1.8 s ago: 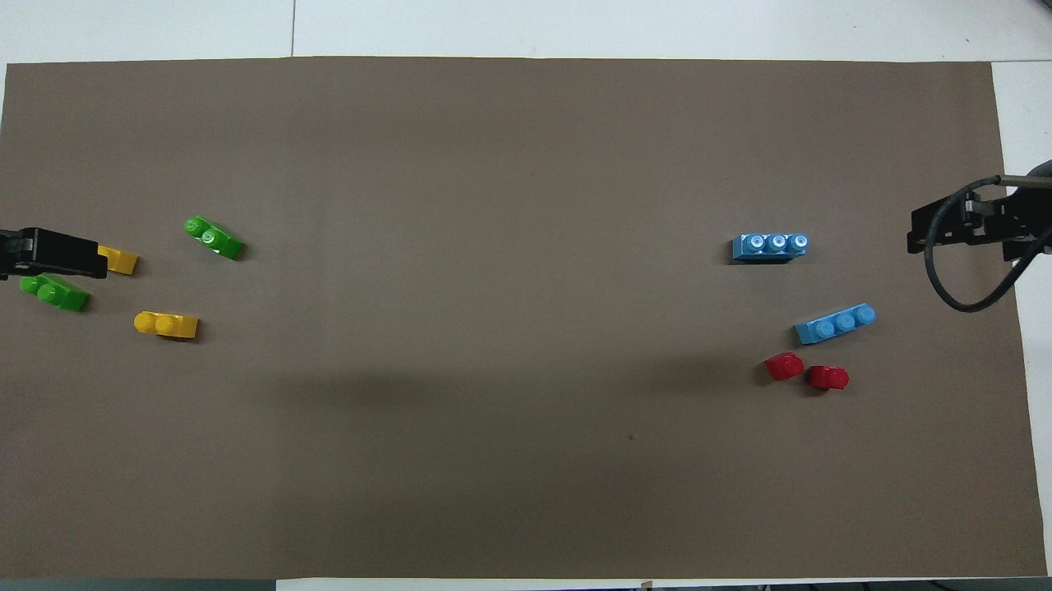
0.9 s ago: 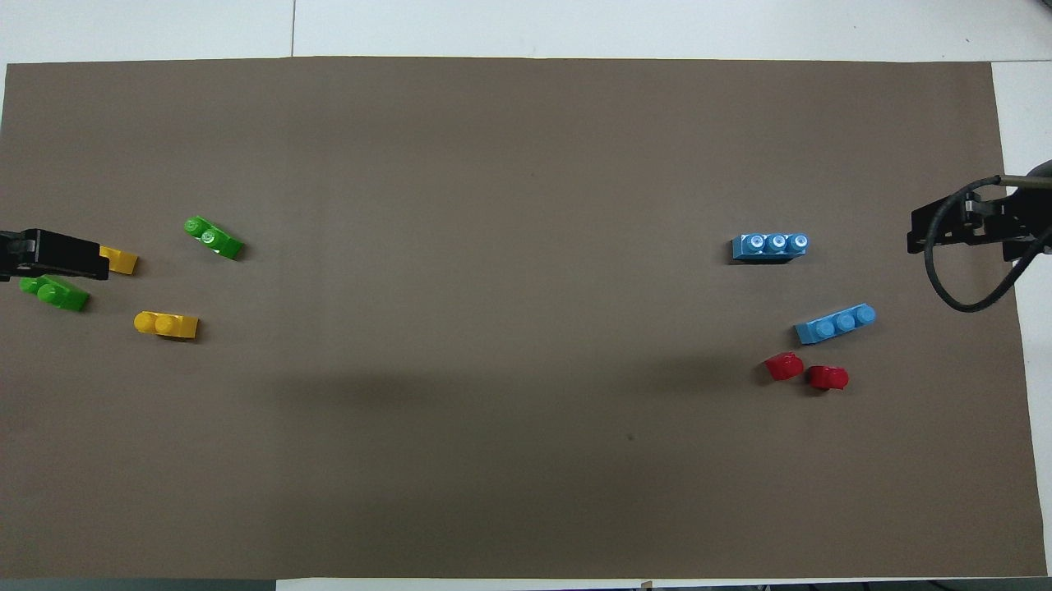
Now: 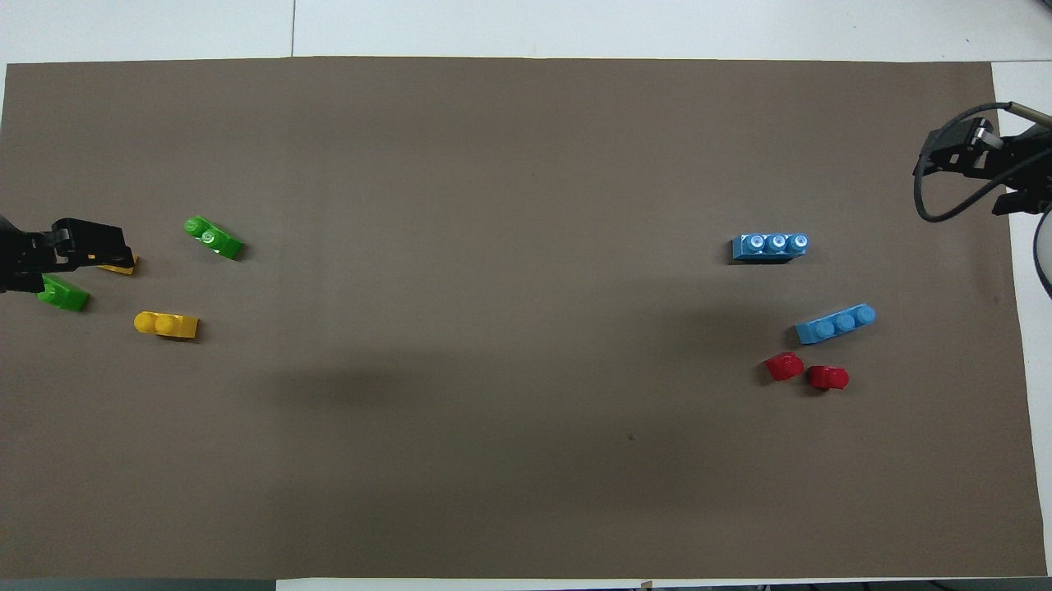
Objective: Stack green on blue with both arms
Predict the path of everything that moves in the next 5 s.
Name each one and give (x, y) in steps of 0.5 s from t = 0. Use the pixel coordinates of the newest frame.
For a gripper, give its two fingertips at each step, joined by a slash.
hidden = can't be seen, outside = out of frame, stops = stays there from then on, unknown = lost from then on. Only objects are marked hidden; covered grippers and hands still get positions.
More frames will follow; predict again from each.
blue brick: (769, 248) (769, 248) (769, 248) (769, 248) (769, 248) (769, 248) (772, 240) (721, 202) (598, 209) (489, 260) (474, 276)
robot's left gripper: (120, 255)/(36, 279) (145, 237)/(73, 274) (169, 203)/(116, 249) (186, 194)/(145, 243) (194, 187)/(165, 240) (207, 185)/(178, 236) (208, 186)/(181, 236) (213, 194)/(185, 243) (212, 208)/(197, 236) stops
robot's right gripper: (994, 203)/(921, 166) (904, 213)/(882, 143) (851, 243)/(843, 180) (816, 258)/(810, 199) (806, 271)/(801, 215) (793, 274)/(790, 226) (786, 256)/(786, 234) (768, 199)/(768, 176) (590, 204)/(590, 180) (512, 269)/(510, 248) (495, 284)/(494, 263)

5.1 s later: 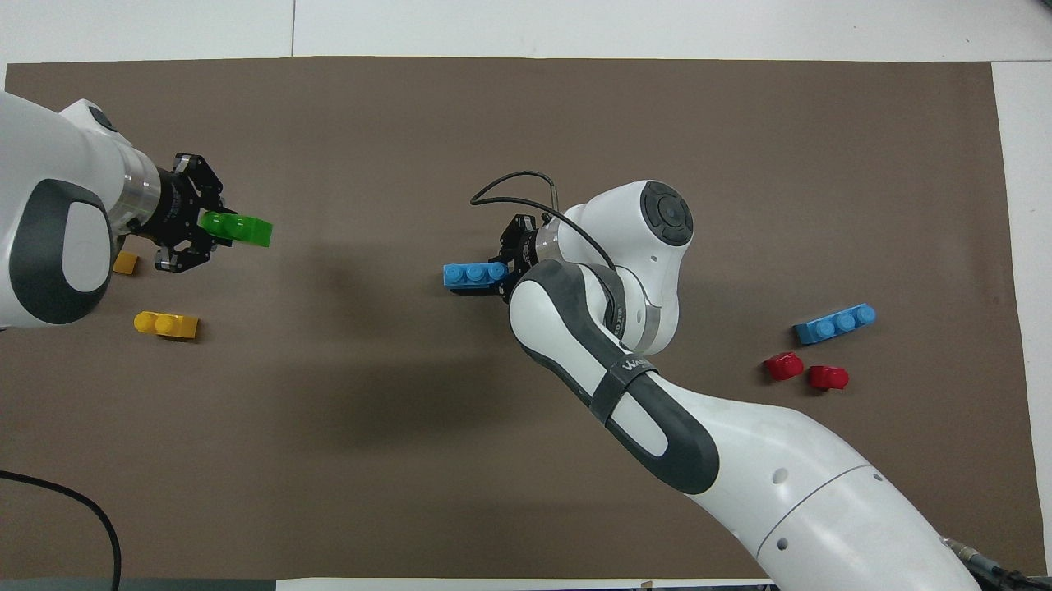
green brick: (235, 228) (349, 248) (408, 264) (438, 267) (456, 271) (465, 271) stops
robot's left gripper: (226, 214)/(222, 238) (331, 236)/(331, 261) (387, 255)/(389, 279) (425, 261)/(428, 282) (434, 262)/(438, 284) (445, 261)/(448, 283) (444, 260)/(447, 281) (438, 241)/(446, 296) (402, 208)/(407, 269) (308, 172)/(297, 237) (230, 158)/(189, 214)
robot's right gripper: (495, 283)/(495, 263) (496, 286)/(496, 266) (496, 286)/(496, 266) (497, 286)/(497, 265) (497, 284)/(497, 264) (497, 284)/(497, 264) (498, 283)/(498, 263) (498, 283)/(498, 263) (513, 294)/(514, 248) (568, 276)/(566, 221) (698, 259)/(666, 206)

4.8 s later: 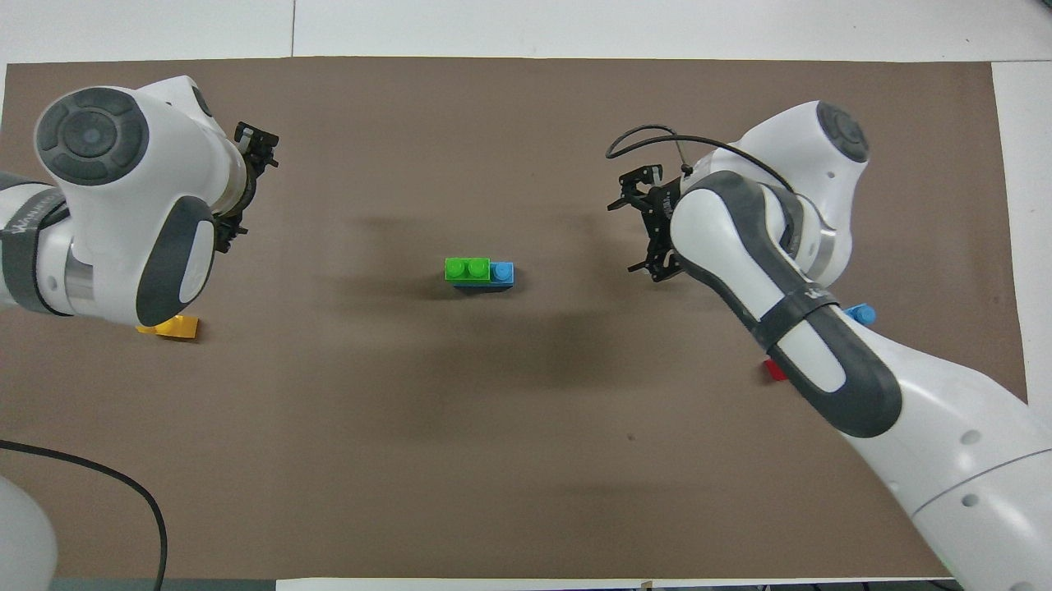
robot's left gripper: (265, 162)/(238, 224) (202, 159)/(144, 202) (159, 177)/(80, 194) (128, 214)/(39, 224) (124, 230)/(34, 242) (118, 233)/(26, 239) stops
robot's right gripper: (634, 265)/(615, 209) (767, 265)/(716, 223) (901, 268)/(825, 252) (979, 270)/(898, 258) (993, 274)/(908, 263) (1004, 269)/(916, 261) (1003, 268)/(915, 260) stops

